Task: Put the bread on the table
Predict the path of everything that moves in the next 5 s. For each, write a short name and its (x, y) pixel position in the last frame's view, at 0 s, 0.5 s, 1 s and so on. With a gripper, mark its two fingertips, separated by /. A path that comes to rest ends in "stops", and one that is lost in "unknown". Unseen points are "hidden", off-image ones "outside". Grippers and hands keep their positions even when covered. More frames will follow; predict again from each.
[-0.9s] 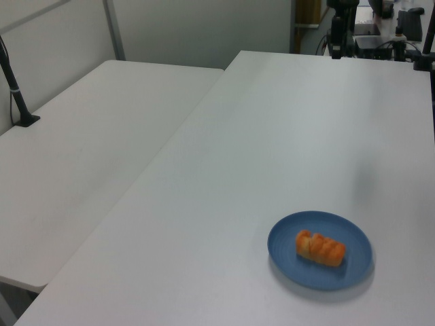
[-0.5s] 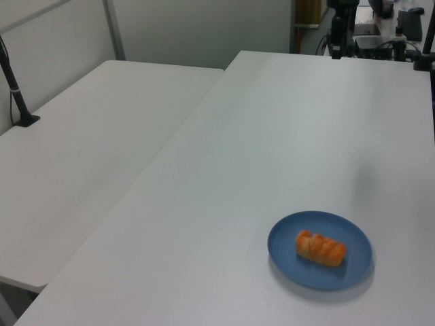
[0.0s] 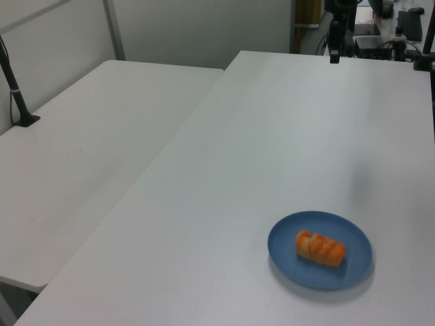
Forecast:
golden bread roll: (320, 249) (320, 249) (320, 249) (320, 249) (320, 249) (320, 249) (320, 249) (320, 249) (322, 240) (317, 213) (299, 170)
gripper: (339, 51)/(334, 64) (332, 77)/(326, 93) (340, 132)/(333, 154) (339, 180)/(330, 203) (334, 214)/(322, 241) (331, 230)/(318, 257) (326, 239)/(316, 261) (322, 247)/(317, 258) (323, 242)/(319, 251) (321, 213)/(318, 222) (299, 169)/(297, 177)

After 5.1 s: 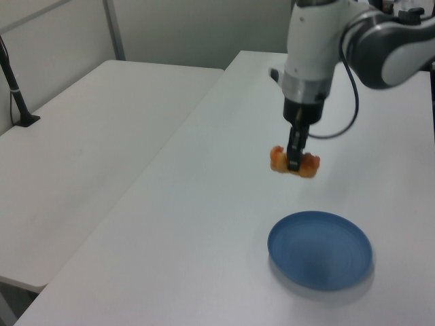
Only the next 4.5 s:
golden bread roll: (295, 162) (262, 146) (225, 162) (212, 187) (211, 203) (209, 212) stops
gripper: (296, 162)/(293, 170) (269, 137)/(267, 144) (224, 164)/(220, 170) (211, 190)/(207, 197) (210, 206)/(207, 213) (213, 206)/(208, 220) (213, 196)/(205, 216) (217, 152)/(207, 170) (265, 89)/(257, 106) (325, 45)/(321, 59)

